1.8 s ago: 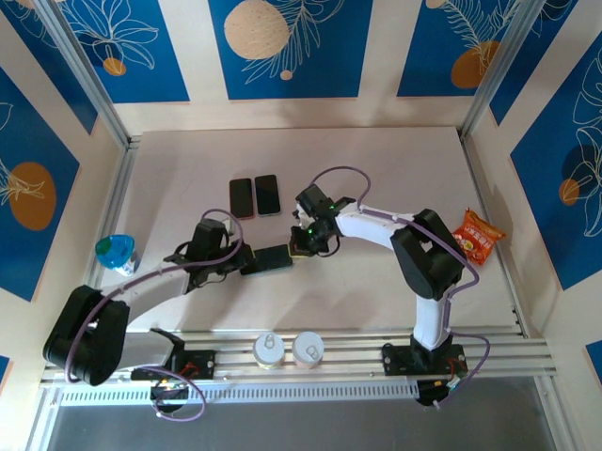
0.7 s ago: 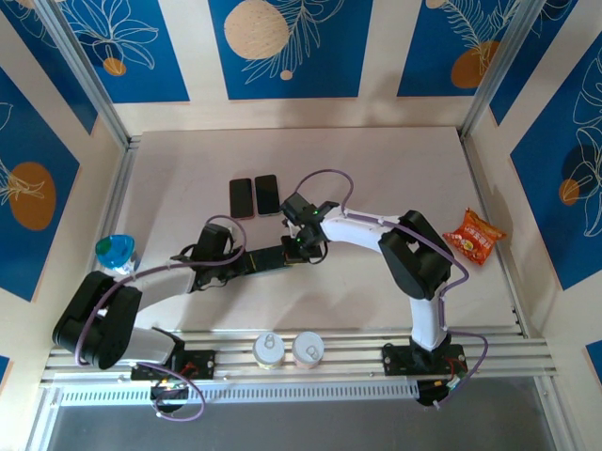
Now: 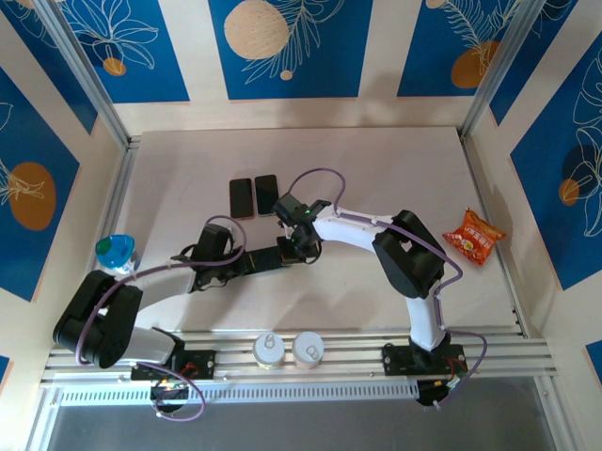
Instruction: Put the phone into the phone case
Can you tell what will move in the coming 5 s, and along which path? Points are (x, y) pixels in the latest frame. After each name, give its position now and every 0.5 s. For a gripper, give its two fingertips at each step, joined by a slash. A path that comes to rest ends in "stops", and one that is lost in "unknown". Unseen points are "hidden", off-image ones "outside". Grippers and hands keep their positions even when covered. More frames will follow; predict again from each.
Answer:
robot's right gripper: (289, 266)/(289, 266) (288, 267)/(288, 267) (289, 266)/(289, 266) (291, 260)/(291, 260) (291, 261)/(291, 261) (291, 264)/(291, 264) (291, 265)/(291, 265) (290, 267)/(290, 267) (288, 266)/(288, 266) (293, 248)/(293, 248) (273, 254)/(273, 254)

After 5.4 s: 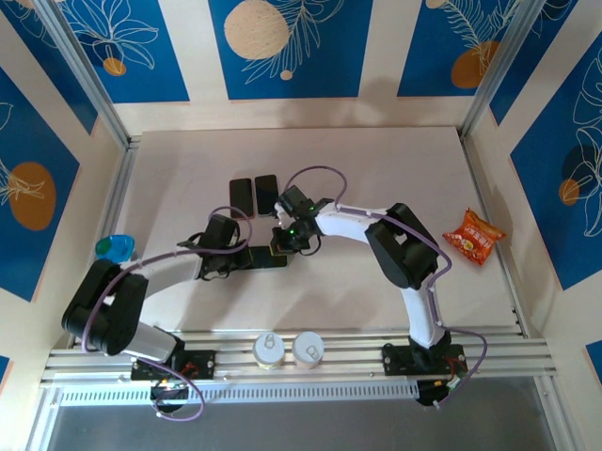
black smartphone: (261, 257) (294, 248) (313, 243) (313, 241) (307, 230) (304, 202) (303, 190) stops
light blue phone case: (262, 258) (294, 249) (313, 244) (313, 242) (307, 231) (304, 203) (303, 191) stops
robot's left gripper: (247, 258)/(247, 258) (286, 238)/(286, 238) (307, 226)/(307, 226) (279, 206)/(279, 206) (258, 225)/(258, 225) (247, 234)/(247, 234) (236, 242)/(240, 241) (194, 230)/(228, 227) (171, 209)/(207, 210) (169, 211)/(203, 215) (177, 219)/(210, 221)
robot's right gripper: (276, 253)/(276, 253) (311, 255)/(311, 255) (324, 262)/(324, 262) (314, 259)/(314, 259) (307, 247)/(307, 247) (302, 215)/(302, 215) (300, 202)/(300, 202) (318, 185)/(345, 182) (386, 209)/(418, 213) stops

